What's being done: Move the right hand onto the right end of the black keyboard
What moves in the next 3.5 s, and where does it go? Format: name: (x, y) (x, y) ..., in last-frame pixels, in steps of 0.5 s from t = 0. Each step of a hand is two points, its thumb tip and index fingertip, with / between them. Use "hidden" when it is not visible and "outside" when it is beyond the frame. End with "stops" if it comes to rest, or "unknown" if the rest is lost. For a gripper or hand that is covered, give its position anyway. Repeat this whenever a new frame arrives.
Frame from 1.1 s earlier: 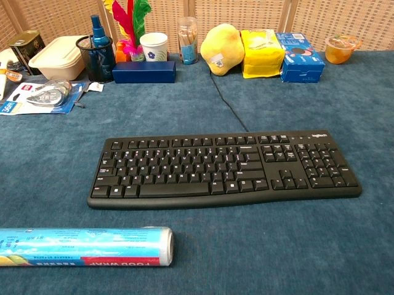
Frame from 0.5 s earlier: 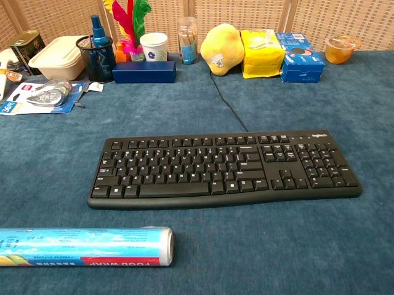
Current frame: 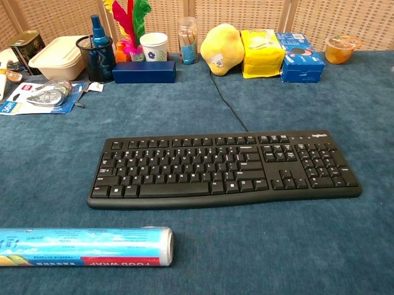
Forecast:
five-fingered robot hand: outside (374, 134)/(346, 141) (345, 164)/(330, 167) (327, 168)/(320, 170) (319, 173)/(313, 173) (316, 175)/(312, 175) (348, 119)/(331, 116) outside

